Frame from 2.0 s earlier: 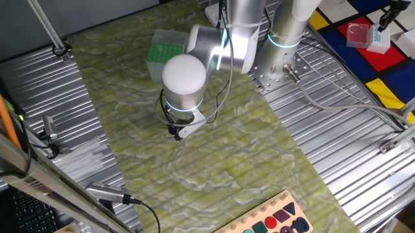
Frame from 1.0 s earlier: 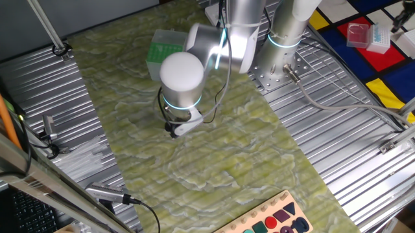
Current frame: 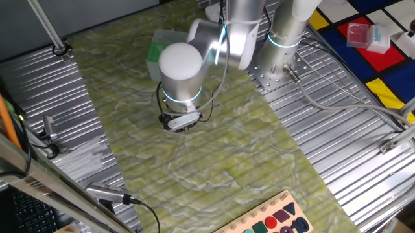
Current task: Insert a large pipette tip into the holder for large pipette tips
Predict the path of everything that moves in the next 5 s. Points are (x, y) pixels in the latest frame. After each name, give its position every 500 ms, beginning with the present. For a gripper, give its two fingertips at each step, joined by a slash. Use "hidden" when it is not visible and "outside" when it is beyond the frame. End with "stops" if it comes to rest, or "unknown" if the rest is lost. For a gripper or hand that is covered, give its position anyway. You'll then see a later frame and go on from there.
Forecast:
gripper: (188, 129)/(183, 131) (188, 129)/(183, 132) (188, 129)/(187, 129) (189, 131)/(189, 131) (191, 133)/(191, 133) (191, 133)/(191, 133) (190, 135)/(190, 135) (188, 138)/(188, 138) (185, 141)/(185, 141) (182, 145)/(182, 145) (180, 148)/(180, 148)

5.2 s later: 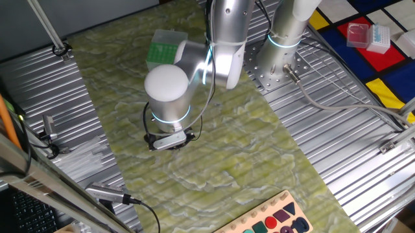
gripper: (179, 149)/(179, 149) (173, 151)/(173, 151) (172, 153)/(172, 153) (178, 153)/(173, 156) (183, 154)/(179, 158) stops

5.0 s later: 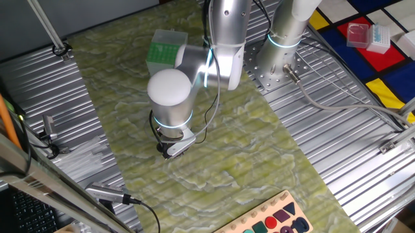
gripper: (182, 154)/(180, 156) (181, 153)/(179, 155) (178, 150)/(175, 151) (174, 145)/(171, 145) (169, 139)/(166, 138) (167, 135)/(165, 134) (165, 131)/(164, 129) stops

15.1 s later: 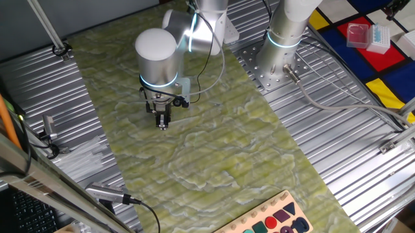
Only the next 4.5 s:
large clear pipette tip: (180, 121) (180, 121) (177, 121) (173, 122) (170, 122) (163, 118) (159, 111) (153, 105) (149, 97) (147, 91)
gripper: (165, 123)/(165, 128) (165, 123)/(165, 128) (165, 124)/(165, 127) (161, 122)/(161, 125) (157, 120)/(156, 122) (154, 112)/(153, 114) (150, 100)/(148, 102) (148, 92)/(145, 93) (148, 82)/(145, 82) (149, 71)/(146, 72)

